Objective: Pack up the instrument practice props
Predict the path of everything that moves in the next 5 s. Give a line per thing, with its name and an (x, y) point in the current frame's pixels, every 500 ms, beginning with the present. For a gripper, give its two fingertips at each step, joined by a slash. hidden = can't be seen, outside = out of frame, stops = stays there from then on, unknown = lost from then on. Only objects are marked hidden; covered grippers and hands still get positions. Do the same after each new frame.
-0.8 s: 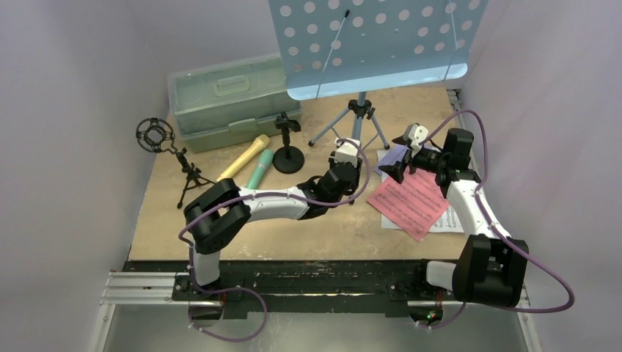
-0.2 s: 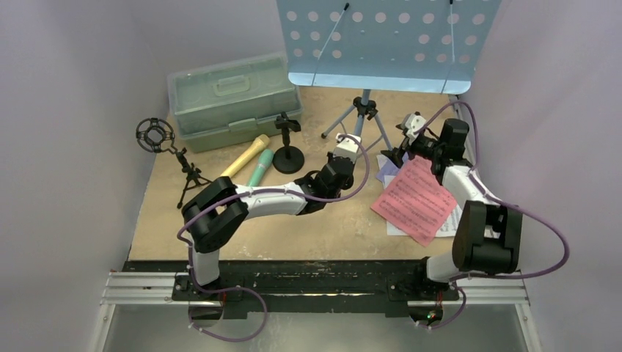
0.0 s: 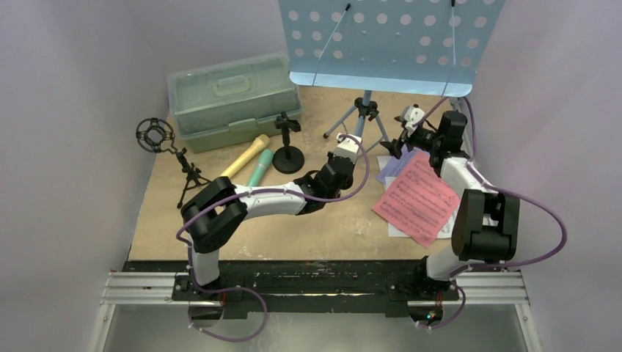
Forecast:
light blue music stand: (385, 63) (383, 67) (380, 71) (382, 72) (385, 73) (388, 74) (390, 75) (415, 71) (424, 76) (414, 95) (388, 125)
robot's left gripper: (348, 162)/(350, 163) (345, 162)/(348, 163) (346, 156)/(348, 157) (348, 155)/(356, 160) (338, 141)/(359, 161) (344, 114)/(371, 134) (369, 95)/(380, 101) (389, 84)/(394, 87) (392, 88)/(397, 92) (381, 125)/(385, 129) (372, 138)/(376, 141)
robot's right gripper: (380, 142)/(394, 119) (371, 126)/(372, 124) (359, 134)/(360, 131) (360, 136)/(361, 134) (362, 139)/(363, 136) (362, 139)/(363, 136) (362, 139)/(363, 137) (368, 136)/(369, 133) (359, 145)/(359, 143) (348, 176)/(348, 176) (342, 181)/(342, 182)

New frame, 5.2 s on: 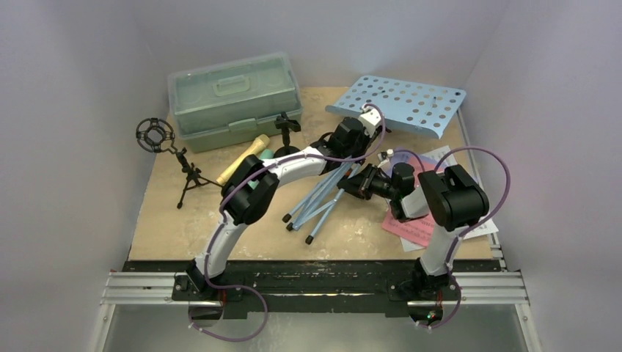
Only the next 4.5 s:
robot's left gripper: (367, 142)/(371, 144) (365, 141)/(367, 143) (352, 134)/(369, 149) (304, 147)/(326, 168) (243, 160)/(273, 173) (226, 165)/(258, 174) (230, 164)/(261, 175) (229, 163)/(261, 172) (228, 151)/(259, 158) (220, 153)/(251, 160)
robot's right gripper: (339, 182)/(339, 183) (335, 172)/(337, 177) (342, 168)/(350, 165) (366, 173)/(379, 160) (393, 150)/(419, 131) (404, 147)/(434, 134) (410, 146)/(441, 136) (411, 144)/(443, 136) (416, 142)/(449, 130) (415, 146)/(448, 130)

